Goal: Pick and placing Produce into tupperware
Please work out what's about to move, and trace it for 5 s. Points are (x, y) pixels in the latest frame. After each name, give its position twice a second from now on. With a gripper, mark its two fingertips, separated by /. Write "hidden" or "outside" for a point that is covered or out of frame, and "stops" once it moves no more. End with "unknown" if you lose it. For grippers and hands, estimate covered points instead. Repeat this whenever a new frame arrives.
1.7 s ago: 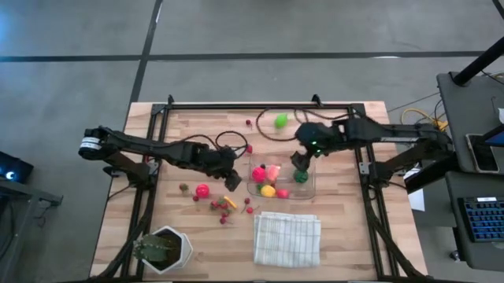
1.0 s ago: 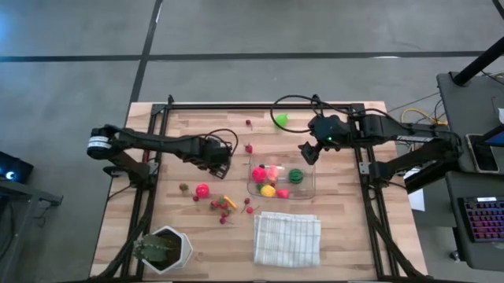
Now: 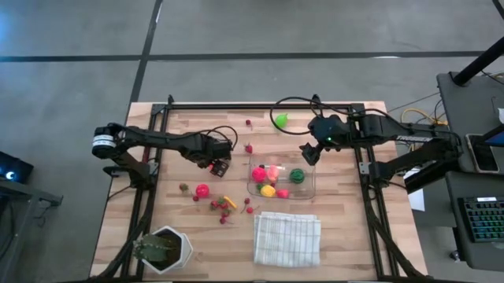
orange toy fruit: (212, 167) (214, 167) (216, 167) (228, 165) (248, 162) (262, 164) (274, 167) (286, 170) stops
robot's left gripper: (203, 161)/(215, 167) (207, 163)/(218, 170) (208, 165)/(220, 172) (213, 164)/(221, 169) (240, 161)/(248, 167) (268, 170)/(274, 176) (265, 172)/(276, 178) (230, 160)/(240, 168) (206, 149)/(218, 158) (204, 144)/(215, 154) (203, 145)/(213, 155)
robot's right gripper: (300, 147)/(311, 135) (300, 147)/(311, 134) (300, 147)/(311, 135) (301, 147)/(311, 135) (301, 147)/(311, 136) (302, 146)/(313, 134) (303, 138)/(316, 128) (285, 126)/(298, 120) (271, 118)/(286, 116) (272, 122)/(287, 121) (274, 121)/(288, 120)

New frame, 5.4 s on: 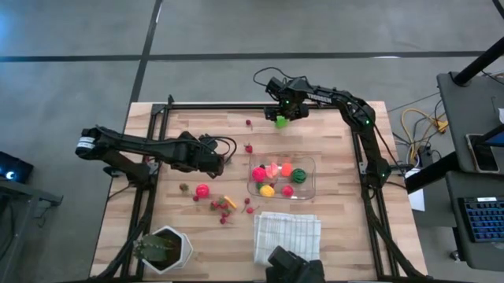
green toy pear: (281, 120) (281, 120) (282, 121) (280, 120) (281, 141) (279, 174) (276, 187) stops
robot's left gripper: (203, 146)/(213, 156) (203, 146)/(213, 156) (203, 146)/(213, 156) (203, 146)/(213, 156) (203, 146)/(214, 156) (204, 151)/(214, 161) (202, 166)/(214, 173) (215, 154)/(226, 163) (219, 152)/(228, 161) (222, 154)/(231, 162) (222, 155)/(232, 163)
robot's right gripper: (275, 122)/(289, 121) (274, 122)/(288, 121) (276, 123)/(288, 123) (274, 123)/(286, 123) (276, 142)/(283, 136) (287, 164)/(296, 150) (295, 167)/(308, 154) (308, 165)/(320, 153) (309, 163)/(321, 152) (309, 158)/(322, 148) (309, 158)/(322, 148)

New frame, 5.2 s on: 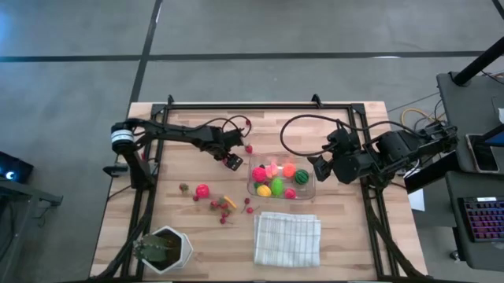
small red strawberry: (224, 160) (224, 160) hidden hidden hidden (269, 179) stops
robot's left gripper: (223, 155)/(232, 162) (222, 158)/(232, 165) (227, 158)/(232, 162) (254, 143)/(258, 147) (272, 162)/(277, 167) (250, 138)/(260, 144) (237, 134)/(248, 139) (240, 135)/(251, 140) (240, 139)/(251, 144) (218, 170)/(226, 181) (198, 175)/(204, 188)
robot's right gripper: (309, 158)/(322, 148) (309, 158)/(322, 148) (309, 159)/(322, 148) (310, 155)/(324, 146) (311, 153)/(325, 144) (311, 145)/(326, 137) (309, 129)/(324, 125) (308, 130)/(323, 125) (306, 144)/(321, 139) (307, 166)/(320, 157) (307, 171)/(319, 162)

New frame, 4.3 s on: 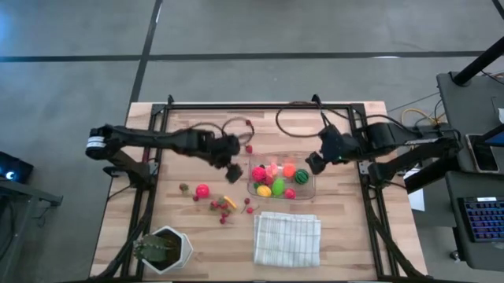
red toy apple: (202, 191) (202, 191) (202, 191) (202, 191) (202, 191) (202, 191) (202, 191) (203, 191) (208, 190) (231, 183) (254, 177)
robot's left gripper: (231, 161)/(239, 171) (201, 178)/(208, 191) (197, 177)/(203, 191) (197, 181)/(202, 194) (197, 184)/(203, 197) (204, 185)/(210, 198) (201, 185)/(206, 198) (201, 186)/(206, 198) (210, 184)/(214, 196) (261, 170)/(263, 183) (267, 165)/(273, 176)
robot's right gripper: (306, 160)/(319, 152) (308, 171)/(320, 162) (306, 171)/(318, 162) (305, 167)/(317, 158) stops

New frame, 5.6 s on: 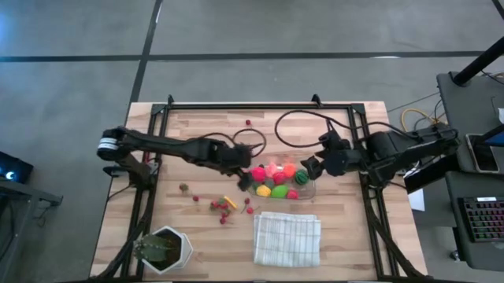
robot's left gripper: (240, 164)/(251, 177) (211, 145)/(224, 158) (197, 127)/(211, 139) (207, 125)/(219, 137) (228, 122)/(240, 130) (240, 114)/(253, 119) (240, 118)/(252, 120) (239, 120)/(252, 120) (241, 120)/(253, 120) (245, 122)/(252, 122) (245, 123)/(253, 123)
robot's right gripper: (302, 161)/(315, 154) (270, 141)/(283, 136) (250, 135)/(263, 131) (242, 117)/(255, 111) (260, 110)/(273, 101) (271, 110)/(283, 100) (272, 109)/(285, 98) stops

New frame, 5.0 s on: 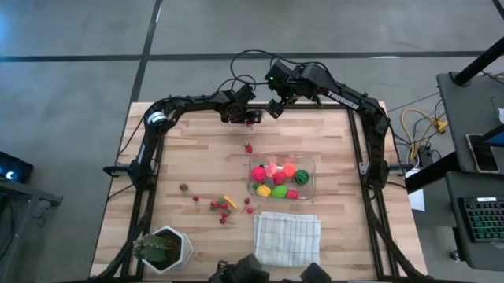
dark red cherry: (248, 123) (248, 123) hidden hidden hidden hidden (266, 177) stops
robot's left gripper: (245, 123)/(253, 123) (247, 123)/(251, 124) (251, 120)/(255, 120) (266, 127)/(268, 130) (269, 156)/(270, 161) (263, 161)/(267, 168) (255, 153)/(262, 162) (233, 142)/(236, 153) (236, 137)/(245, 141) (234, 143)/(244, 145) (243, 145)/(252, 145)
robot's right gripper: (275, 107)/(287, 95) (276, 107)/(287, 95) (279, 104)/(290, 91) (287, 93)/(302, 84) (290, 112)/(307, 105) (291, 128)/(306, 118) (296, 129)/(311, 118) stops

